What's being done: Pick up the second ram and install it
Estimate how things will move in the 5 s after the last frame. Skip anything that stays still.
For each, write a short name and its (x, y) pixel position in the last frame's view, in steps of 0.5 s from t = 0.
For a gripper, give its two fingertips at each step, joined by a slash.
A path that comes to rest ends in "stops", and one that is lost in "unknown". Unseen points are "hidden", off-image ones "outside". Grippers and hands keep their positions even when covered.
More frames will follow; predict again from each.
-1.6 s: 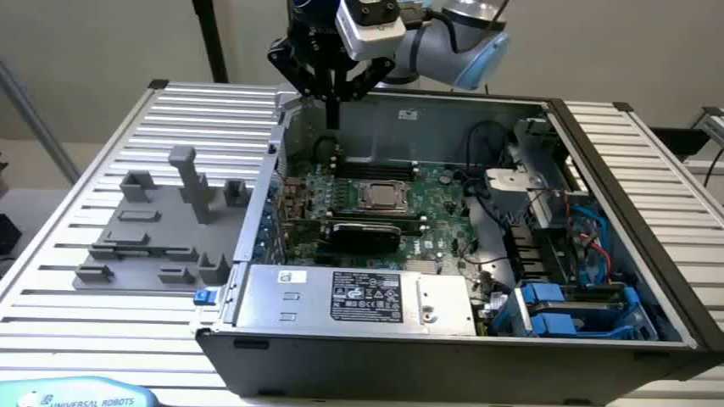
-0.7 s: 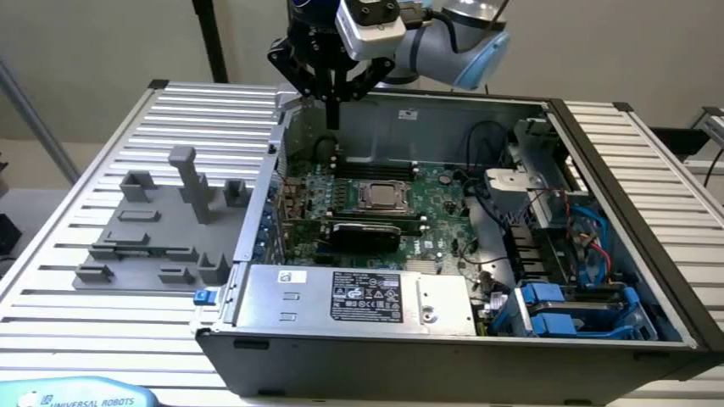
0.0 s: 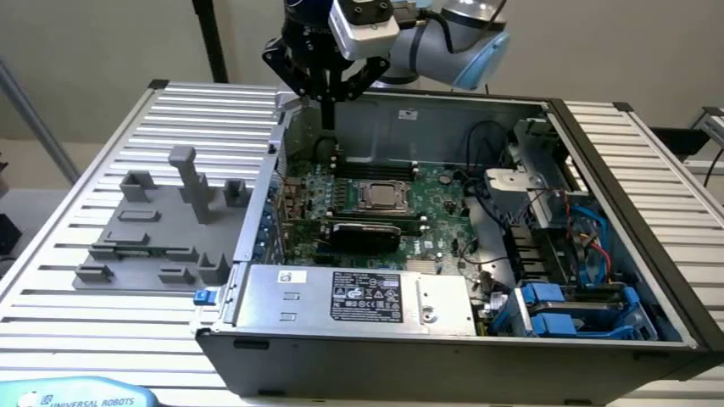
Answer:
gripper: (329, 124)/(329, 124) (311, 126)/(310, 126) (291, 128)/(290, 128) (270, 131)/(270, 131) (249, 133)/(248, 133) (228, 135)/(227, 135) (207, 135)/(206, 135) (186, 135)/(185, 135) (165, 135)/(164, 135) (144, 136)/(144, 136) (124, 137)/(123, 137)

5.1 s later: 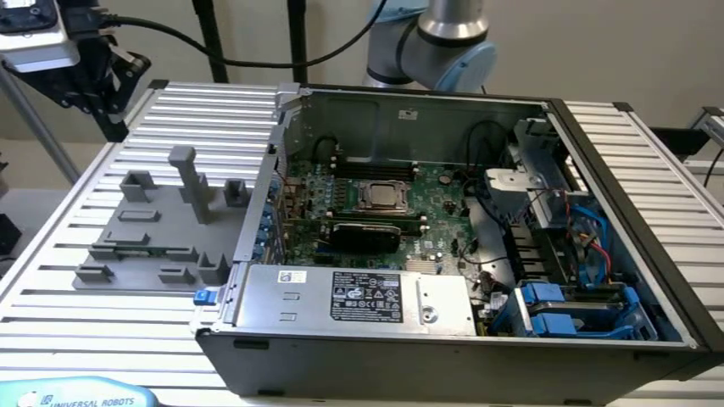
gripper: (120, 137)/(119, 137) (102, 136)/(101, 136) (98, 133)/(97, 133) (98, 131)/(98, 131) (98, 131)/(98, 131) (98, 131)/(98, 131) (99, 132)/(98, 132) (100, 136)/(100, 136) (102, 140)/(101, 140) (103, 143)/(102, 143) (104, 147)/(104, 147)

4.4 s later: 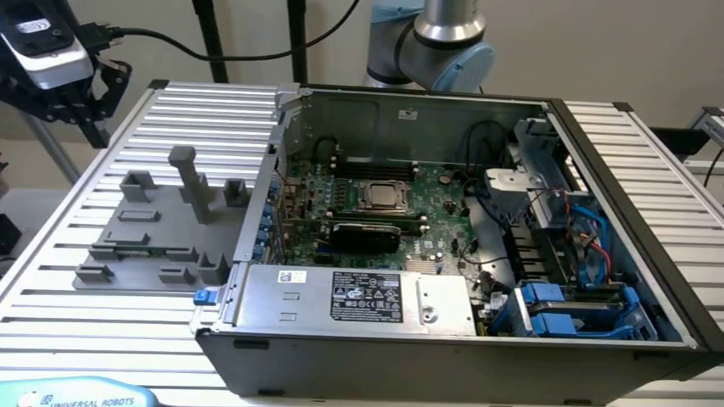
gripper: (103, 143)/(102, 143) (104, 146)/(103, 146) (105, 149)/(104, 149) (106, 153)/(105, 153) (107, 156)/(106, 156) (108, 159)/(107, 159) (109, 162)/(108, 163) (110, 166)/(109, 166) (110, 169)/(110, 169) stops

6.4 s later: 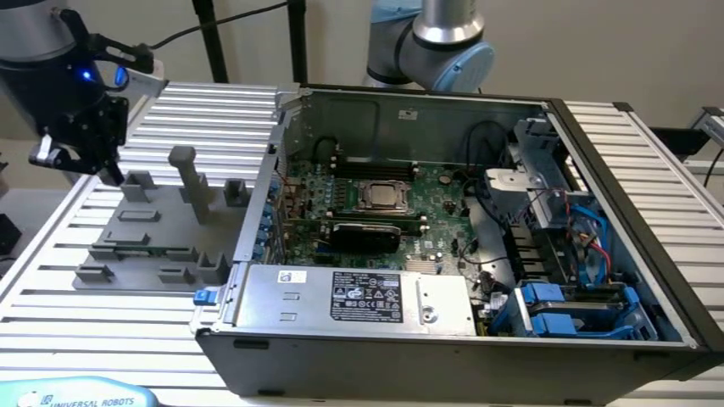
gripper: (114, 181)/(114, 182) (117, 183)/(116, 184) (120, 187)/(120, 187) (124, 193)/(123, 194) (126, 200)/(126, 200) (129, 208)/(129, 208) (134, 211)/(129, 220) (137, 214)/(129, 230) (139, 220)/(131, 236) (141, 225)/(133, 241) (143, 229)/(136, 245)

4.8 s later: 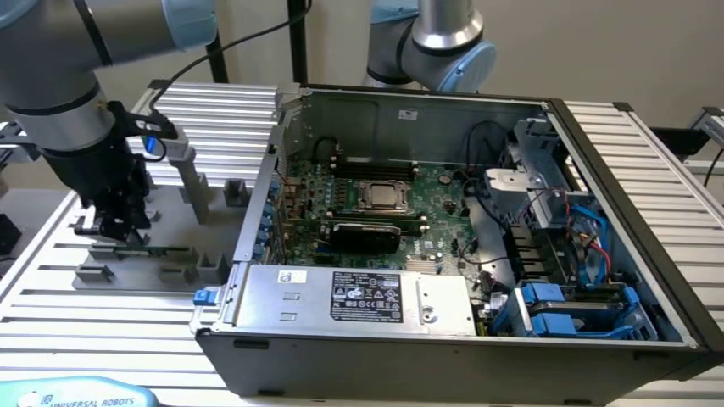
gripper: (142, 227)/(135, 243) (144, 231)/(138, 247) (146, 235)/(140, 251) (148, 239)/(142, 255) (149, 240)/(144, 256) (150, 241)/(144, 256) (150, 242)/(144, 257) (150, 242)/(144, 257) (149, 245)/(145, 255) stops

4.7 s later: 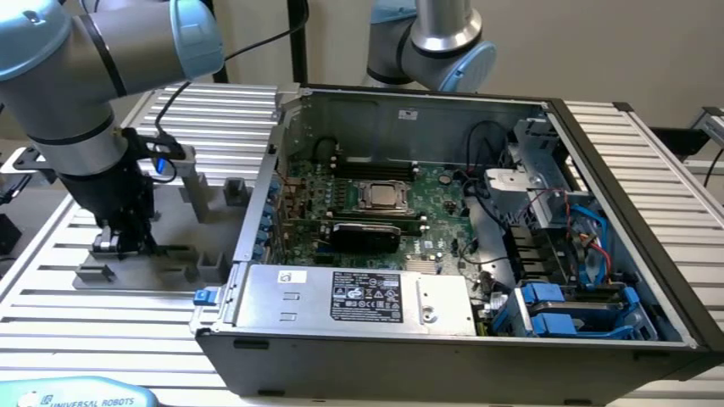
green RAM stick: (141, 251) (141, 251) (141, 251) (141, 251) (141, 251) (141, 251) (141, 251) (140, 249) (139, 245) (135, 238) (129, 227)
gripper: (148, 248)/(147, 252) (148, 249)/(147, 251) (148, 249)/(147, 251) (147, 250)/(146, 252) (147, 250)/(146, 252) (147, 250)/(146, 252) (147, 250)/(146, 252) (145, 248)/(145, 250) (143, 244)/(143, 246) (139, 237)/(138, 239) (133, 226)/(132, 228)

